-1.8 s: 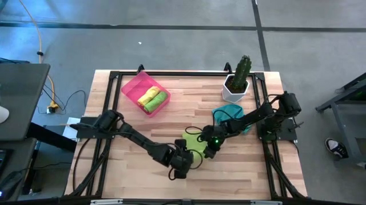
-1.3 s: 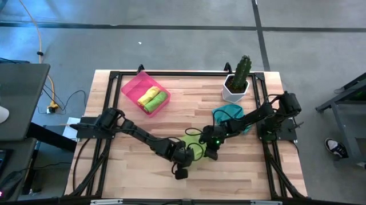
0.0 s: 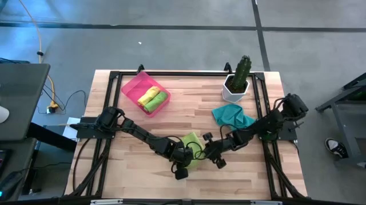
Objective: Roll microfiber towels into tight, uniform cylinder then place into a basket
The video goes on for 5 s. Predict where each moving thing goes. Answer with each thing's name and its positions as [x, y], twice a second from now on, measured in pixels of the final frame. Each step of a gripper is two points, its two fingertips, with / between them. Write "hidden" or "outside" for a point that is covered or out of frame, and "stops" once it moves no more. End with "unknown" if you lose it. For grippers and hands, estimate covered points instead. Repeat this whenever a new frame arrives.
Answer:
light green microfiber towel: [191, 150] [191, 150] [191, 150] [191, 150] [190, 150] [190, 151] [192, 153] [193, 154] [194, 156] stops
robot's right gripper: [204, 157]/[202, 153] [204, 160]/[203, 155] [204, 159]/[203, 155] [204, 160]/[201, 153] [203, 156]/[201, 150] [204, 158]/[204, 158] [205, 162]/[205, 162] stops

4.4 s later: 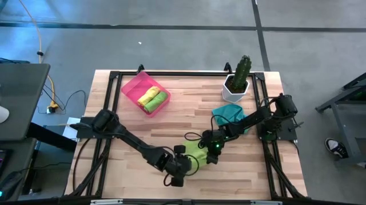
light green microfiber towel: [194, 156] [195, 156] [196, 163] [197, 167] [197, 164] [197, 162] stops
robot's left gripper: [189, 164]/[189, 170] [189, 161]/[189, 169] [186, 172]/[186, 175] [184, 178]/[184, 178] [187, 171]/[187, 171] [188, 170]/[188, 170] [188, 170]/[188, 170] [188, 170]/[188, 170] [189, 171]/[189, 171] [188, 171]/[188, 172] [179, 158]/[179, 161]
robot's right gripper: [207, 163]/[207, 163] [207, 164]/[207, 163] [208, 166]/[208, 163] [209, 164]/[206, 160] [210, 175]/[207, 171] [207, 169]/[205, 165] [208, 176]/[206, 170] [207, 175]/[204, 167] [206, 170]/[204, 162] [206, 164]/[206, 163] [208, 167]/[208, 167]

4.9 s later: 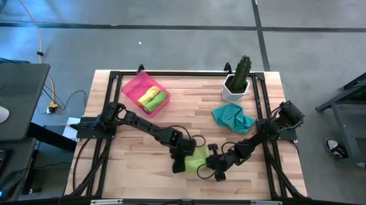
light green microfiber towel: [196, 160] [196, 161] [197, 158] [197, 157] [198, 157] [198, 157] [198, 157] [198, 159] [198, 171] [204, 160] [207, 153]
robot's left gripper: [182, 164]/[182, 167] [179, 154]/[179, 158] [186, 164]/[185, 168] [190, 157]/[189, 161] [194, 159]/[194, 163] [189, 161]/[188, 167] [191, 154]/[189, 162] [186, 160]/[186, 164] [181, 176]/[181, 177] [193, 164]/[194, 165] [196, 157]/[197, 158]
robot's right gripper: [207, 166]/[207, 165] [209, 168]/[209, 168] [207, 168]/[207, 168] [205, 169]/[205, 169] [205, 169]/[205, 169] [205, 169]/[205, 169] [205, 169]/[205, 169] [205, 170]/[205, 169] [211, 172]/[209, 166] [214, 175]/[213, 171] [216, 164]/[215, 160]

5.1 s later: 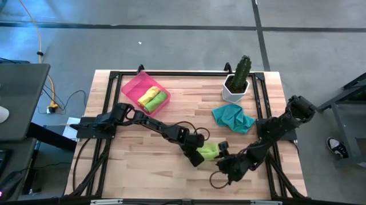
light green microfiber towel: [208, 152] [208, 150] [208, 151] [207, 154] [202, 155] [196, 166] [196, 167] [198, 168] [200, 168] stops
robot's left gripper: [196, 157]/[197, 158] [198, 159]/[199, 160] [197, 163]/[198, 163] [198, 158]/[198, 163] [186, 150]/[186, 156] [184, 165]/[183, 172] [189, 169]/[189, 175] [192, 170]/[192, 178] [190, 173]/[191, 178] [190, 174]/[191, 177] [191, 172]/[192, 175]
robot's right gripper: [215, 164]/[214, 158] [215, 156]/[214, 149] [215, 154]/[215, 153] [215, 155]/[215, 154] [213, 159]/[213, 158] [204, 165]/[204, 165] [208, 169]/[208, 169] [209, 169]/[209, 169] [210, 168]/[210, 165] [214, 167]/[211, 162] [211, 169]/[209, 165]

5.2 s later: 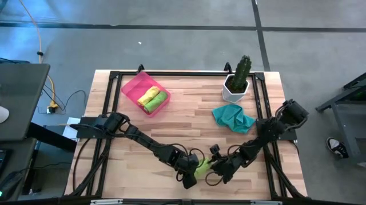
light green microfiber towel: [201, 169] [200, 167] [199, 164] [197, 160] [196, 162] [194, 163] [196, 164] [197, 164] [192, 149] [186, 131] [174, 106]
robot's left gripper: [191, 172]/[192, 176] [190, 172]/[192, 176] [191, 174]/[192, 178] [180, 158]/[181, 164] [176, 158]/[175, 166] [189, 161]/[190, 170] [195, 163]/[196, 172] [195, 163]/[195, 170] [193, 165]/[193, 166] [184, 151]/[184, 151] [169, 107]/[169, 107]
robot's right gripper: [209, 168]/[207, 163] [207, 168]/[204, 160] [206, 164]/[205, 159] [206, 163]/[206, 163] [206, 166]/[206, 166] [205, 164]/[205, 164] [207, 166]/[207, 165] [206, 166]/[207, 165] [207, 166]/[207, 163] [212, 154]/[211, 150] [215, 148]/[215, 144]

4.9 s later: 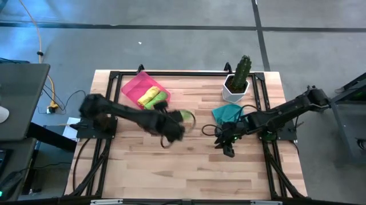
light green microfiber towel: [181, 116] [161, 94] [144, 80] [142, 85] [141, 90] stops
robot's left gripper: [174, 117]/[174, 117] [143, 81]/[144, 82] [141, 82]/[141, 82] [141, 88]/[142, 89] [144, 90]/[146, 91] [140, 90]/[146, 94] [140, 88]/[145, 93] [159, 102]/[163, 108] [178, 137]/[180, 145] [187, 141]/[190, 151] [187, 141]/[190, 151]
robot's right gripper: [215, 148]/[215, 144] [214, 146]/[214, 142] [213, 145]/[213, 141] [212, 144]/[213, 140] [212, 144]/[213, 140] [212, 144]/[213, 140] [213, 144]/[214, 140] [224, 147]/[225, 143] [230, 138]/[232, 135] [236, 132]/[239, 130] [232, 128]/[235, 126]

